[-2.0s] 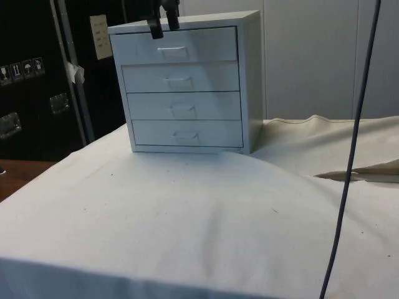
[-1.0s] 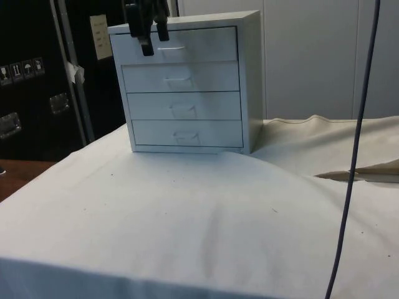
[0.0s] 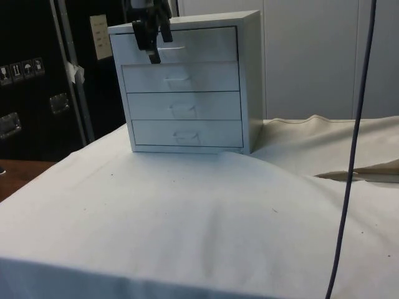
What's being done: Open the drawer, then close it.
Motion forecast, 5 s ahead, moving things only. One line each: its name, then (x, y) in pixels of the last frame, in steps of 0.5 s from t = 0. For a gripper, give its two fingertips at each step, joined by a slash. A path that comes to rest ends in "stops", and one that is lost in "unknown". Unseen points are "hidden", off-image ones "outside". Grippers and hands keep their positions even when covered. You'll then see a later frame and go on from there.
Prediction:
light grey metal drawer: (175, 46) (175, 46) (175, 46) (173, 48) (171, 48) (168, 48) (164, 52) (161, 53) (157, 54) (154, 57) (156, 62)
black robot gripper: (156, 62)/(168, 41) (161, 65)/(171, 42) (165, 65)/(171, 49) (166, 61)/(169, 53) (164, 58)/(166, 53) (159, 58)/(161, 53) (152, 62)/(154, 57) (147, 64)/(149, 59) (141, 66)/(143, 60) (136, 68)/(138, 63) (138, 74)/(138, 68)

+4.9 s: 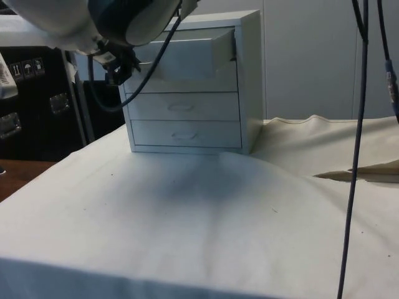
light grey metal drawer: (154, 59) (163, 72) (163, 72) (163, 72) (163, 72) (163, 72) (163, 72) (164, 68) (164, 64) (165, 59) (167, 55)
black robot gripper: (138, 70)/(139, 64) (134, 87)/(135, 84) (127, 99)/(128, 95) (125, 100)/(126, 97) (130, 91)/(132, 87) (140, 98)/(141, 95) (146, 97)/(147, 93) (147, 86)/(148, 82) (149, 74)/(150, 71) (152, 62)/(153, 58) (157, 55)/(158, 52)

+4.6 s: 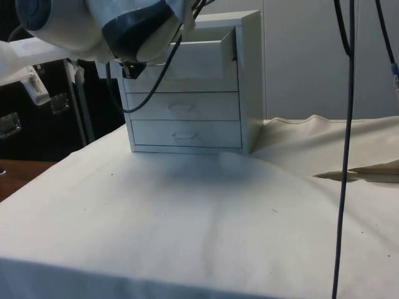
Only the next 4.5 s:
light grey metal drawer: (165, 58) (167, 54) (170, 51) (173, 47) stops
black robot gripper: (153, 60)/(154, 56) (158, 54)/(159, 50) (162, 48)/(164, 45) (167, 42)/(168, 39) (169, 39)/(170, 36) (164, 34)/(165, 31) (161, 41)/(163, 37) (158, 52)/(160, 47) (154, 63)/(156, 58) (149, 71)/(152, 63)

